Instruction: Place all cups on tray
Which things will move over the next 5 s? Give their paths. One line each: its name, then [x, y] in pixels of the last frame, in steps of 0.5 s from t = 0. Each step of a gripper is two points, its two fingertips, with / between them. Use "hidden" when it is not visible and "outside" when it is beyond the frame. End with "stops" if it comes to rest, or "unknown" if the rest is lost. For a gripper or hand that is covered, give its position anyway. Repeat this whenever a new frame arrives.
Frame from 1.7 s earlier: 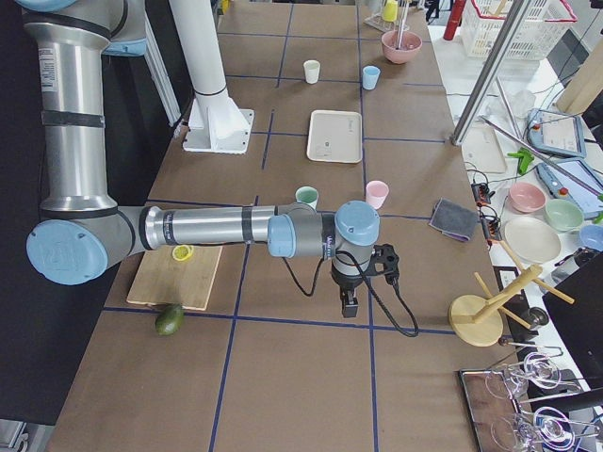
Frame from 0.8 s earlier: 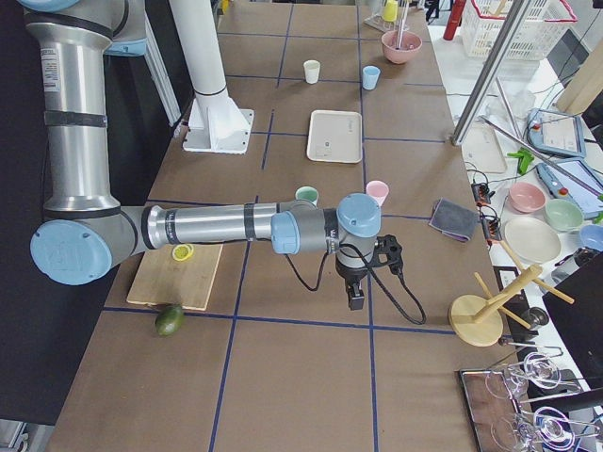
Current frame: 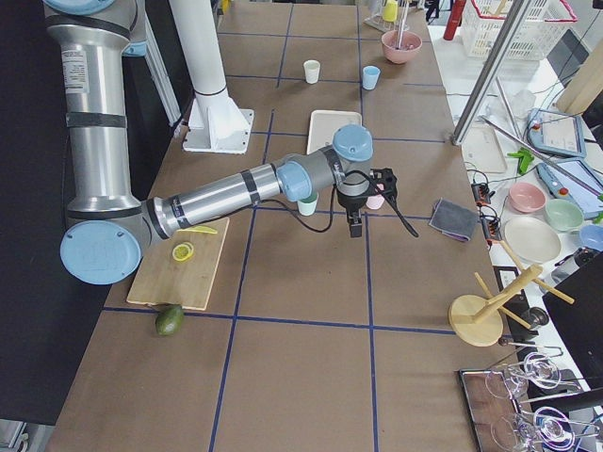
green cup: [306, 201] [306, 201] [306, 201] [306, 201] [306, 201] [307, 195] [310, 168] [317, 157] [323, 145] stops
robot's right gripper: [350, 207]/[354, 234] [329, 179]/[329, 202] [318, 183]/[317, 203] [310, 190]/[310, 209] [308, 196]/[308, 211] [308, 202]/[308, 202] [312, 169]/[312, 170] [326, 143]/[326, 143] [322, 144]/[322, 144] [323, 142]/[322, 148] [340, 130]/[335, 147]

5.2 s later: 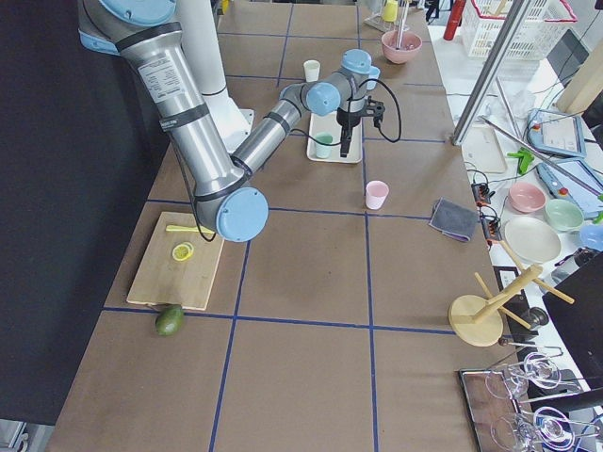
blue cup: [370, 77] [370, 77] [370, 77] [370, 77] [371, 79] [372, 82] [373, 85] [369, 93] [358, 105] [351, 115] [351, 115]
robot's left gripper: outside [366, 10]/[365, 18] [367, 37]/[368, 46] [371, 53]/[373, 62] [367, 62]/[369, 70] [370, 69]/[370, 69] [374, 70]/[374, 70] [366, 87]/[366, 87] [350, 103]/[350, 104] [344, 99]/[348, 104] [344, 62]/[348, 73]
robot's right gripper: [345, 139]/[344, 158] [342, 201]/[349, 225] [323, 238]/[334, 265] [323, 238]/[333, 265] [324, 238]/[333, 265] [324, 237]/[333, 264] [324, 237]/[334, 264] [326, 236]/[334, 263] [326, 235]/[334, 263] [327, 235]/[335, 262] [340, 216]/[345, 242]

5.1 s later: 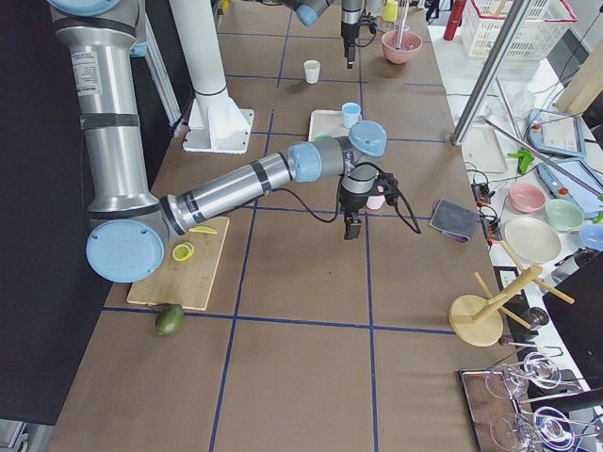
pink cup: [376, 194] [376, 194] [376, 194] [376, 194] [376, 192] [377, 189] [376, 175] [371, 161] [362, 154] [353, 147] [351, 145]
robot's left gripper: [346, 56]/[349, 67] [351, 38]/[352, 48] stops
robot's right gripper: [344, 212]/[348, 237] [364, 198]/[366, 221] [373, 187]/[376, 208] [377, 189]/[381, 209] [372, 195]/[375, 210] [376, 198]/[376, 199] [377, 182]/[377, 183] [366, 154]/[366, 155] [350, 139]/[350, 140] [348, 144]/[348, 145] [348, 142]/[344, 149]

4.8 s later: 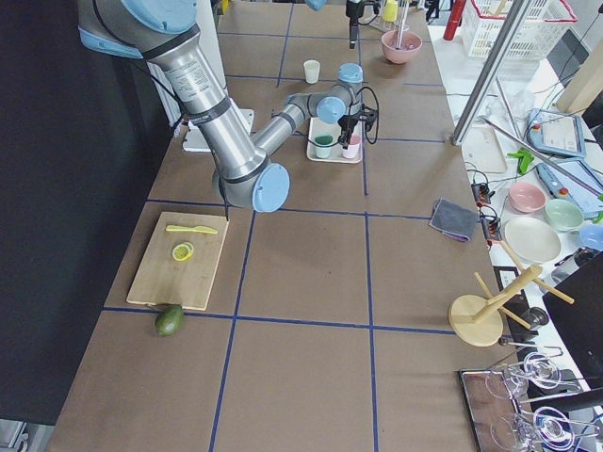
robot's left gripper: [351, 37]/[352, 47] [351, 37]/[351, 47] [341, 32]/[341, 42] [330, 29]/[329, 39] [319, 44]/[320, 54] [317, 47]/[317, 57] [314, 50]/[315, 60] [311, 53]/[312, 63] [310, 61]/[310, 67] [311, 66]/[311, 66] [318, 73]/[319, 74]
robot's right gripper: [347, 145]/[346, 148] [357, 135]/[351, 149] [374, 155]/[371, 175] [365, 211]/[370, 236] [348, 240]/[355, 266] stops

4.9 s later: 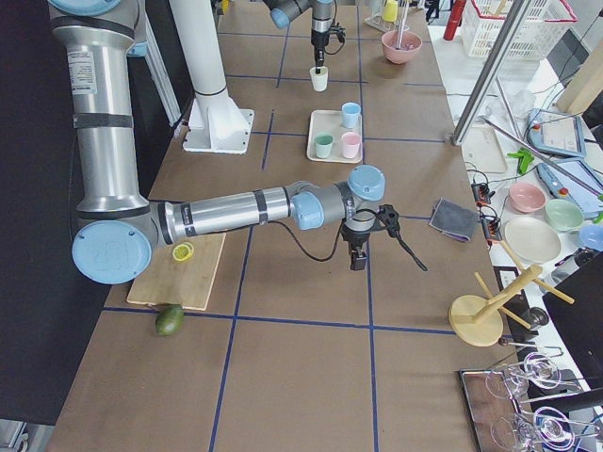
cream cup: [319, 78] [322, 90] [324, 101] [326, 111] stops
robot's left gripper: [317, 72]/[318, 72] [322, 88]/[322, 89] [323, 100]/[323, 101] [324, 92]/[329, 100] [335, 56]/[338, 66] [350, 18]/[346, 28] outside/[346, 2] outside stops
robot's right gripper: [347, 241]/[354, 267] [347, 241]/[354, 267] [347, 240]/[354, 267] [348, 240]/[355, 266] [348, 243]/[355, 270] [339, 266]/[346, 296] [331, 275]/[336, 306] stops

